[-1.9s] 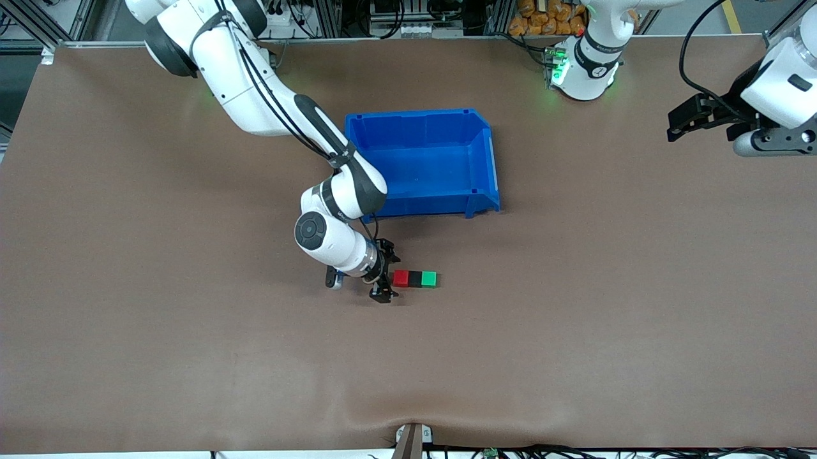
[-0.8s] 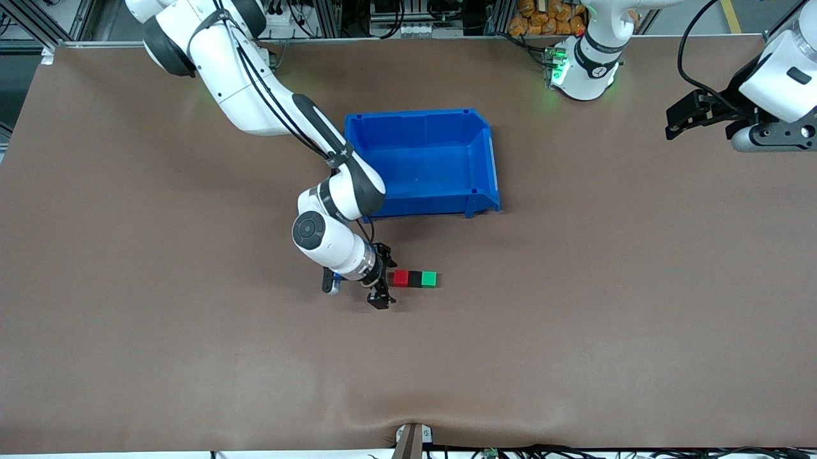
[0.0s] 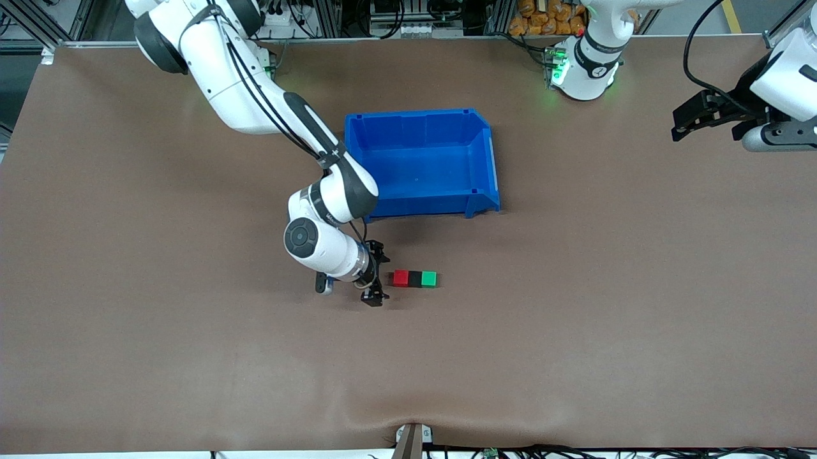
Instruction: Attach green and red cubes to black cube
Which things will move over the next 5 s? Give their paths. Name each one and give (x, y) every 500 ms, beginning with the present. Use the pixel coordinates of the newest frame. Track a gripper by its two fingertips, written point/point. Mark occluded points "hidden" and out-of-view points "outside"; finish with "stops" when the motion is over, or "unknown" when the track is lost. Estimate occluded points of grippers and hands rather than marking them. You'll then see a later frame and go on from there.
left gripper: (389, 261)/(388, 297) (384, 260)/(383, 297) (378, 258)/(377, 296) (372, 257)/(371, 296) (364, 256)/(364, 297) (342, 251)/(345, 292) (325, 247)/(331, 289) (302, 244)/(311, 285) (289, 244)/(300, 284) (281, 244)/(294, 284) (268, 242)/(284, 282)
right gripper: (675, 140)/(674, 119) (681, 143)/(680, 121) (686, 145)/(686, 124) (689, 147)/(689, 125) (688, 148)/(688, 126) (688, 148)/(687, 126) stops

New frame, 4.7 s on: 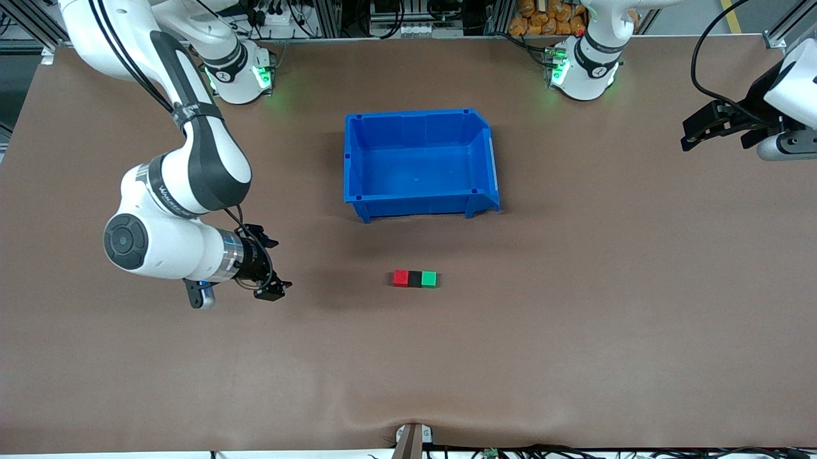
left gripper: (278, 244)/(291, 284) (262, 241)/(278, 280) (245, 239)/(265, 275) (222, 237)/(246, 269) (207, 239)/(232, 262) (201, 243)/(220, 254) (195, 245)/(207, 249) (179, 243)/(187, 245) (165, 231)/(168, 234) (145, 215)/(148, 224) (134, 204)/(136, 215)
right gripper: (684, 149)/(683, 128) (681, 150)/(680, 128) (678, 150)/(676, 129) (677, 151)/(675, 130) (677, 152)/(675, 130) (679, 154)/(679, 131) (687, 158)/(687, 135) (697, 159)/(697, 136) (691, 158)/(691, 135) (683, 150)/(682, 127) (681, 149)/(678, 126)

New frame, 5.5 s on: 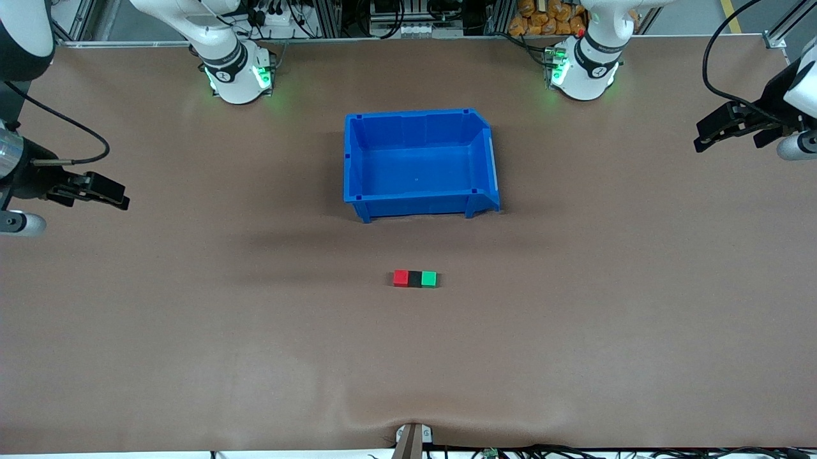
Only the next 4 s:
left gripper: (125, 193)/(128, 207) (107, 177)/(111, 194) (102, 160)/(106, 178) (98, 143)/(101, 163) (93, 137)/(98, 159) (91, 135)/(96, 157) stops
right gripper: (697, 150)/(697, 129) (697, 140)/(697, 119) (700, 132)/(701, 110) (703, 124)/(704, 101) (704, 122)/(705, 99) (702, 123)/(703, 100) (695, 126)/(696, 104) (699, 125)/(700, 102) (703, 126)/(705, 103)

